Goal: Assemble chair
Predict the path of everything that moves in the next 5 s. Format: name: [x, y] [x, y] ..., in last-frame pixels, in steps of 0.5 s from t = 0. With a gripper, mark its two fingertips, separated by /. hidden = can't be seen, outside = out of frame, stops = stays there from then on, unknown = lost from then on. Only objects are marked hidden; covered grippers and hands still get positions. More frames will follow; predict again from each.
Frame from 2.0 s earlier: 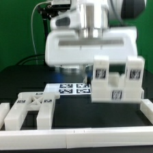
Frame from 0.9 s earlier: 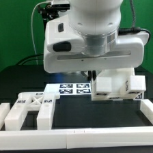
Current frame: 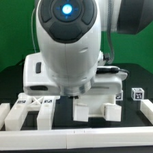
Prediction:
white chair seat with legs: [96, 102] [90, 106] [88, 105] stops
gripper: [73, 97]/[75, 97] [68, 101]/[69, 101] [60, 102]/[77, 102] [55, 102]/[82, 101] [55, 102]/[82, 101] [41, 78]/[70, 76] [35, 71]/[66, 68] [4, 77]/[34, 74] [3, 81]/[33, 78] [11, 97]/[39, 95] [24, 104]/[52, 102]

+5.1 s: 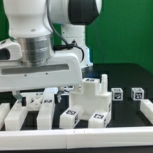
white chair seat with legs: [87, 104] [89, 104] [91, 104] stops
white chair backrest: [33, 109] [33, 109] [32, 109] [32, 109] [31, 110] [32, 102] [37, 81] [43, 63] [69, 57] [83, 57] [87, 61]
gripper: [26, 105]/[53, 103] [29, 110]/[56, 107] [31, 112]/[58, 109] [39, 111]/[50, 110] [39, 111]/[50, 110] [39, 104]/[51, 103] [47, 70]/[59, 69] [53, 59]/[65, 59] [73, 57]/[85, 58] [91, 56]/[104, 56] [100, 65]/[113, 65]

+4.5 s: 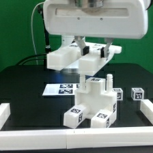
white chair backrest: [83, 57] [87, 61] [91, 64] [95, 67] [97, 67] [98, 67] [98, 67] [97, 66] [96, 67] [96, 68] [93, 75]
gripper: [91, 56]/[104, 56] [100, 65]/[113, 65] [100, 65]/[113, 65] [101, 65]/[113, 65] [103, 64]/[116, 64] [103, 65]/[116, 65] [104, 66]/[116, 66] [103, 65]/[115, 65] [101, 64]/[113, 64] [101, 67]/[114, 67] [100, 74]/[112, 74]

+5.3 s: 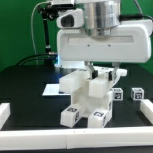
white chair backrest: [92, 80] [91, 81] [91, 82] [90, 83] stops
gripper: [97, 79]/[109, 80] [96, 81]/[108, 82] [95, 81]/[108, 82] [88, 81]/[116, 83] [88, 81]/[116, 83] [90, 71]/[117, 72] [93, 61]/[122, 62] [108, 53]/[137, 53] [112, 52]/[141, 52] [130, 53]/outside [131, 55]/outside

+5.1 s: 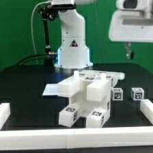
white cube nut: [138, 94] [138, 94] [138, 94] [138, 94] [138, 94] [138, 94] [138, 94] [138, 94] [138, 94] [139, 94] [141, 94]
gripper: [135, 59]/outside [138, 67]/outside [135, 77]/outside [133, 82]/outside [133, 80]/outside [132, 75]/outside [126, 80]/[149, 81] [126, 84]/[148, 86] [130, 89]/[152, 91] [133, 90]/outside [139, 91]/[149, 92]

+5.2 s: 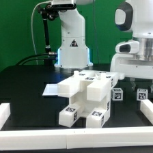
white cube nut: [142, 94] [142, 94] [143, 78] [140, 63] [134, 60] [122, 55] [107, 53] [105, 57] [103, 68] [105, 68] [105, 68]
gripper: [139, 91]/[149, 92] [139, 91]/[149, 92] [142, 68]/[151, 68] [137, 59]/[147, 58] [127, 53]/[138, 52] [122, 52]/[133, 52] [100, 50]/[111, 50] [97, 56]/[109, 56] [96, 64]/[108, 64] stops

